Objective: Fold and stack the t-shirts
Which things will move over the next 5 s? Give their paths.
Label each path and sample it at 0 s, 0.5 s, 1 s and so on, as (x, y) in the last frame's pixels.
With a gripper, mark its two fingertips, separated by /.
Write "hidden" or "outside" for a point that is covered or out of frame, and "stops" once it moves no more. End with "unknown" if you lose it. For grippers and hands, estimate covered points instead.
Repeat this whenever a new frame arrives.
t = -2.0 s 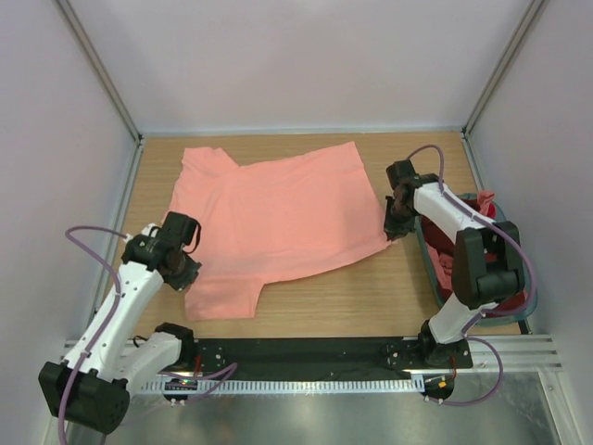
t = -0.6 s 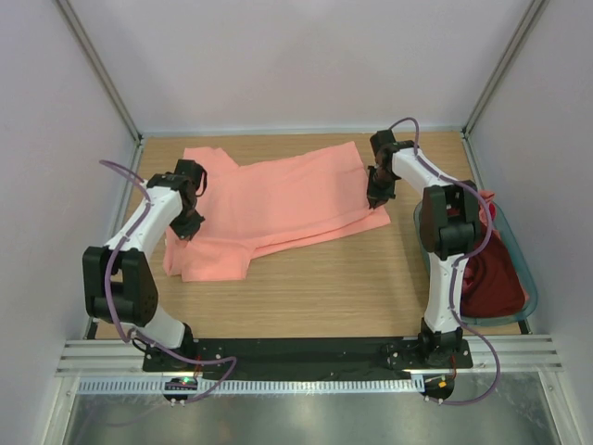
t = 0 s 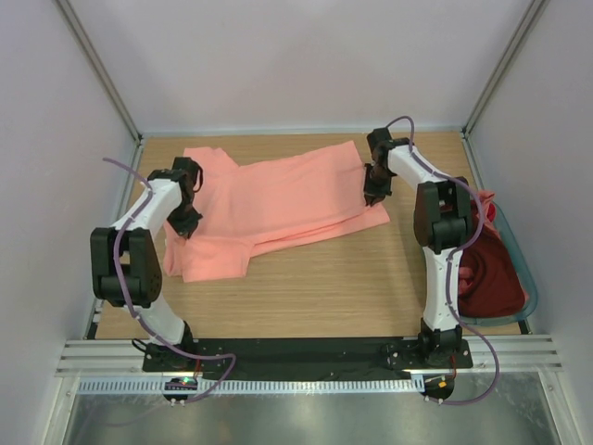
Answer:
robot's left gripper: (185, 237)/(186, 237) (163, 243)/(172, 236) (178, 265)/(179, 264) (174, 284)/(175, 284) (169, 280)/(173, 276) (176, 274)/(183, 266) (187, 288)/(193, 280) (185, 282)/(189, 277) (186, 262)/(186, 262) (194, 220)/(194, 220) (197, 207)/(197, 207)
robot's right gripper: (369, 204)/(370, 205) (366, 193)/(378, 195) (367, 203)/(377, 205) (367, 213)/(377, 214) (373, 222)/(386, 224) (362, 215)/(374, 218) (350, 215)/(362, 216) (352, 221)/(364, 222) (352, 221)/(364, 222) (350, 214)/(362, 215) (348, 216)/(360, 217)

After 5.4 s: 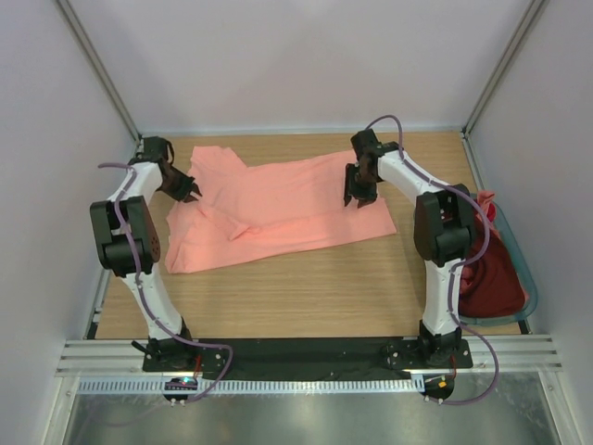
robot's left gripper: (198, 198)/(200, 195) (188, 205)/(192, 200) (179, 255)/(180, 254) (171, 265)/(171, 265) (160, 265)/(164, 263) (197, 246)/(209, 236) (217, 249)/(225, 241) (225, 228)/(226, 227) (226, 200)/(238, 192) (189, 246)/(203, 236) (179, 280)/(188, 271)
robot's right gripper: (346, 205)/(358, 207) (300, 206)/(310, 208) (290, 219)/(297, 220) (343, 219)/(351, 221) (350, 223)/(360, 224) (349, 215)/(360, 217) (350, 219)/(361, 221) (350, 219)/(361, 221) (351, 219)/(362, 220) (356, 223)/(369, 224) (367, 243)/(379, 243)

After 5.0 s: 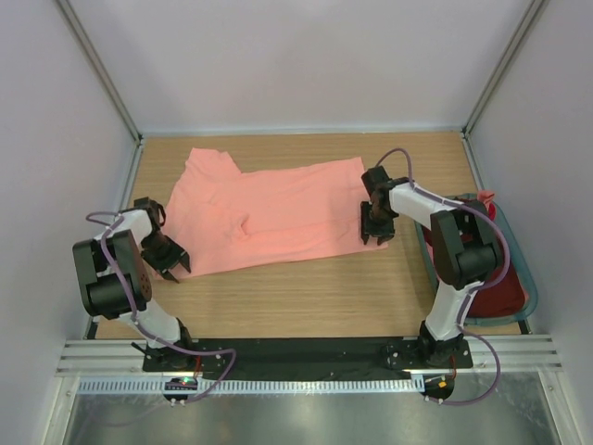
salmon pink t-shirt: (265, 215) (272, 221) (276, 225) stops
robot's left gripper: (179, 281)/(188, 272) (173, 290)/(183, 279) (156, 244)/(170, 230) (170, 189)/(179, 179) (188, 168)/(196, 162) (197, 175)/(205, 172) (201, 173)/(208, 171) (203, 171)/(203, 171) (201, 175)/(210, 173) (201, 176)/(206, 175) (205, 177)/(205, 177)
robot's right gripper: (367, 243)/(379, 244) (378, 263)/(390, 265) (367, 203)/(382, 206) (372, 175)/(385, 179) (374, 173)/(385, 176) (377, 172)/(388, 176) stops

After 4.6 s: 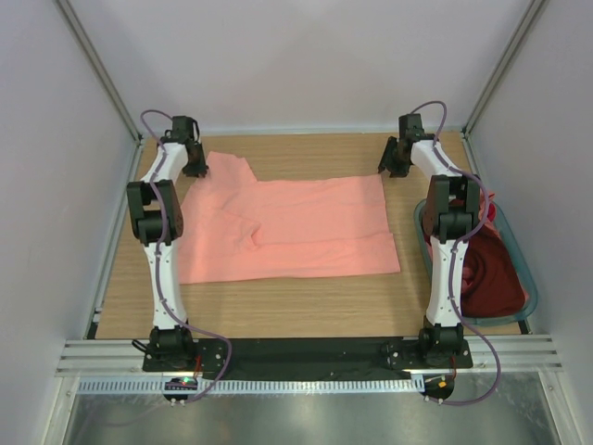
salmon pink t-shirt: (276, 225) (276, 225) (276, 225) (276, 225) (276, 225) (276, 225) (277, 226) (278, 228) (279, 233) (279, 238) (280, 241)
robot's left gripper: (201, 177)/(205, 176) (205, 177)/(205, 177) (205, 178)/(205, 178) (206, 178)/(206, 178) (207, 179)/(207, 179) (208, 181)/(208, 181) (200, 170)/(200, 170) (192, 180)/(192, 180) (185, 185)/(185, 185) (182, 197)/(182, 197) (182, 208)/(182, 208)
robot's right gripper: (380, 172)/(390, 176) (380, 172)/(390, 176) (377, 170)/(387, 174) (376, 172)/(384, 175) (376, 176)/(379, 177) (377, 177)/(377, 177) (379, 171)/(379, 171) (385, 178)/(385, 178) (392, 188)/(392, 188) (395, 198)/(395, 198) (393, 211)/(393, 211)

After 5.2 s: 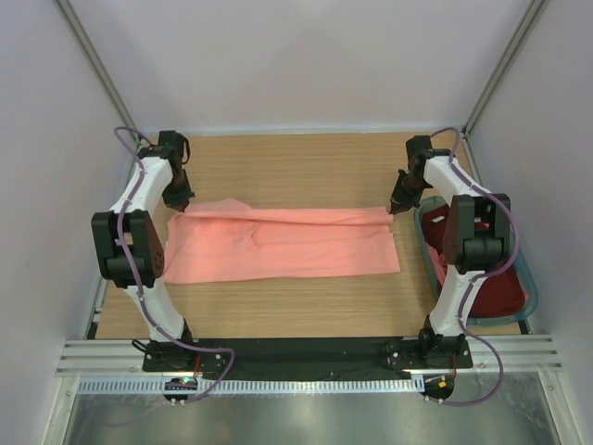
robot's left gripper: (182, 210)/(182, 210) (183, 205)/(183, 205) (189, 181)/(189, 181) (188, 190)/(188, 190) (184, 205)/(184, 205) (184, 213)/(184, 213) (184, 218)/(184, 218) (183, 222)/(183, 222) (185, 236)/(185, 236) (183, 237)/(183, 237) (183, 240)/(183, 240)
robot's right gripper: (393, 213)/(393, 213) (391, 196)/(391, 196) (387, 177)/(387, 177) (389, 189)/(389, 189) (391, 205)/(391, 205) (391, 212)/(391, 212) (392, 217)/(392, 217) stops

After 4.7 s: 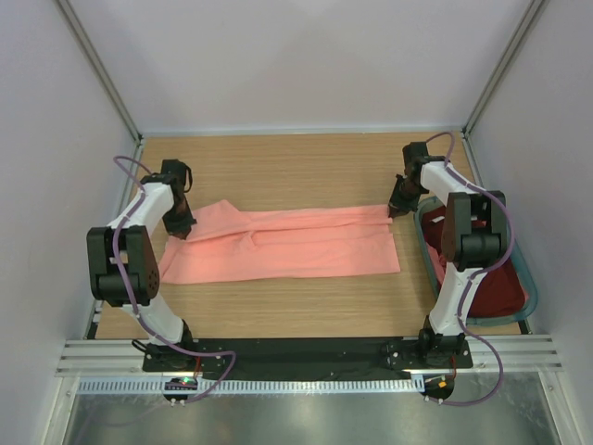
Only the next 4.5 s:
robot's left gripper: (183, 238)/(183, 238) (181, 242)/(185, 241) (175, 234)/(186, 230) (186, 233)/(203, 226) (209, 196)/(225, 190) (217, 200)/(230, 197) (225, 199)/(225, 199) (226, 210)/(226, 210) (228, 234)/(228, 234) (231, 258)/(234, 258)
robot's right gripper: (392, 216)/(392, 216) (392, 218)/(394, 219) (356, 201)/(363, 203) (280, 208)/(286, 209) (292, 207)/(300, 208) (332, 193)/(340, 195) (331, 196)/(339, 198) (328, 195)/(335, 197) (321, 210)/(329, 212) (319, 219)/(327, 220)

